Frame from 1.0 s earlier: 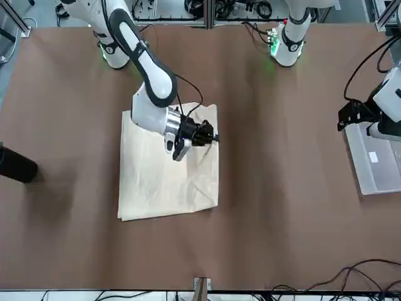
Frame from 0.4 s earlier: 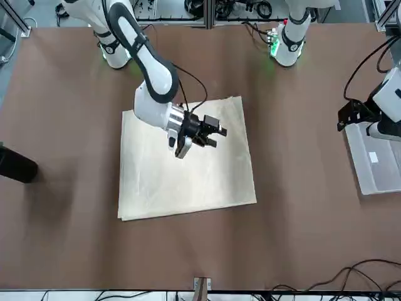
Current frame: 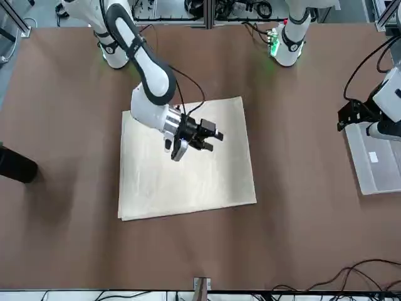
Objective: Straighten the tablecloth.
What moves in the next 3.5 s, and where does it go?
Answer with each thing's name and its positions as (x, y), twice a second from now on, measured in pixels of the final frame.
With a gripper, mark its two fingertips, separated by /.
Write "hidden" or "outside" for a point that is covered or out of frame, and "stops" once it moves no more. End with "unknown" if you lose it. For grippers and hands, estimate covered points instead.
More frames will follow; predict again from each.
left gripper: (222, 138)/(212, 149) (206, 139)/(195, 154) (178, 134)/(167, 152) (132, 125)/(118, 143) (95, 114)/(72, 126) (53, 102)/(26, 107) (37, 101)/(12, 104) (25, 99)/(0, 102)

